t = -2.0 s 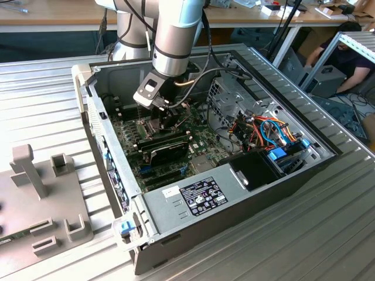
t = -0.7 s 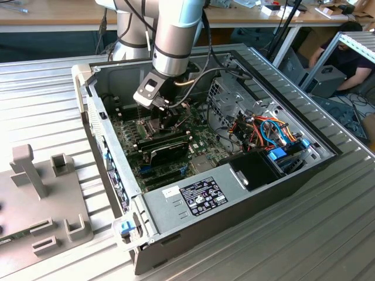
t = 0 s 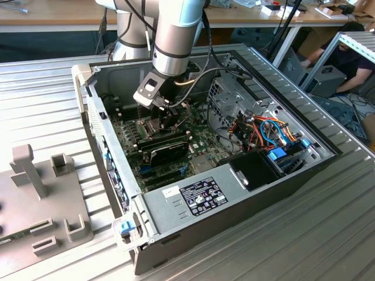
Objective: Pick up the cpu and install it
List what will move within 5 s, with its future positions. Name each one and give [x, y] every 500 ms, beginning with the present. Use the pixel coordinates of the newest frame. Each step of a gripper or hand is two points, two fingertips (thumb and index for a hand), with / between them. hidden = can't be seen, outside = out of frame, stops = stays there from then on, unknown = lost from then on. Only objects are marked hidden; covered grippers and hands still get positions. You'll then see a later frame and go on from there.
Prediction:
gloved hand on the left: [302, 64]/[299, 64] [304, 65]/[301, 66] [304, 66]/[301, 67] [302, 65]/[299, 64] [300, 63]/[297, 62] [300, 63]/[296, 61] [300, 62]/[296, 60] [308, 67]/[304, 68] [307, 69]/[305, 70] stops

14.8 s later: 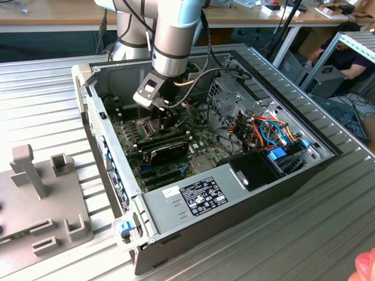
gloved hand on the left: [307, 66]/[304, 67] [306, 66]/[303, 67] [306, 66]/[304, 67] [307, 66]/[304, 67] [307, 66]/[304, 68] [307, 67]/[304, 68] [308, 67]/[305, 68] [306, 65]/[303, 66] [305, 63]/[301, 63] [303, 61]/[299, 60] [303, 58]/[298, 58]

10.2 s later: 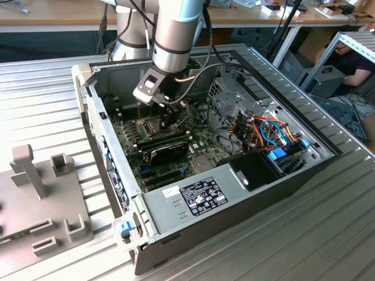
gripper: [164, 127]/[156, 114] [164, 124]/[156, 111] [164, 123]/[156, 110] [164, 124]/[155, 111] [164, 124]/[156, 111] [164, 124]/[156, 111] [165, 121]/[156, 108] [165, 120]/[156, 107] [165, 120]/[156, 107] [165, 120]/[156, 107] [162, 118]/[158, 111]

